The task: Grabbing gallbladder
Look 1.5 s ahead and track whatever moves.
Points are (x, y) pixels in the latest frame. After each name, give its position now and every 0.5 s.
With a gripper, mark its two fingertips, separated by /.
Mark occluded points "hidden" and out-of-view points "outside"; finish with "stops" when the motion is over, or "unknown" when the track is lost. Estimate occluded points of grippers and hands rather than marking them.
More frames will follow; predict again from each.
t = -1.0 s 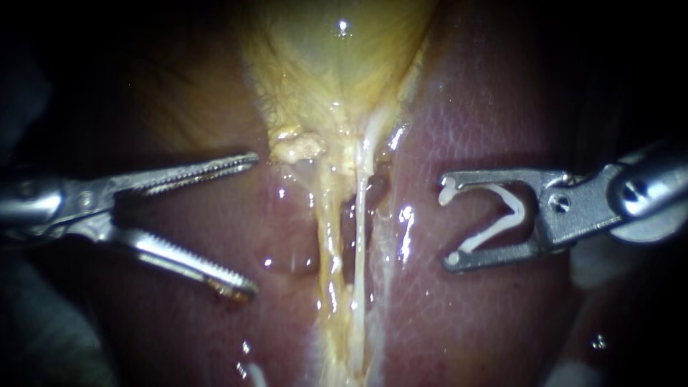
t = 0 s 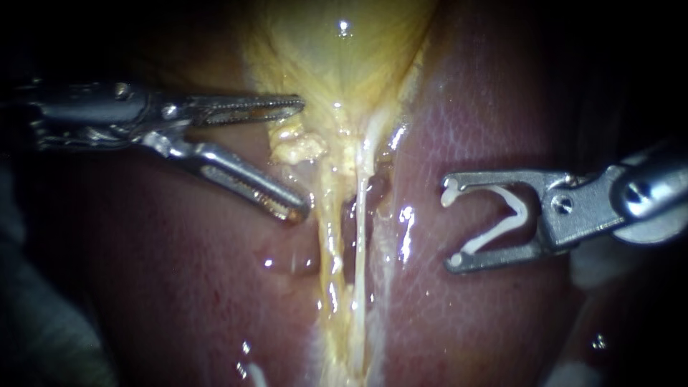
left gripper: (302, 103)/(305, 215) (318, 125)/(321, 179) (323, 136)/(320, 148) (318, 125)/(314, 138)

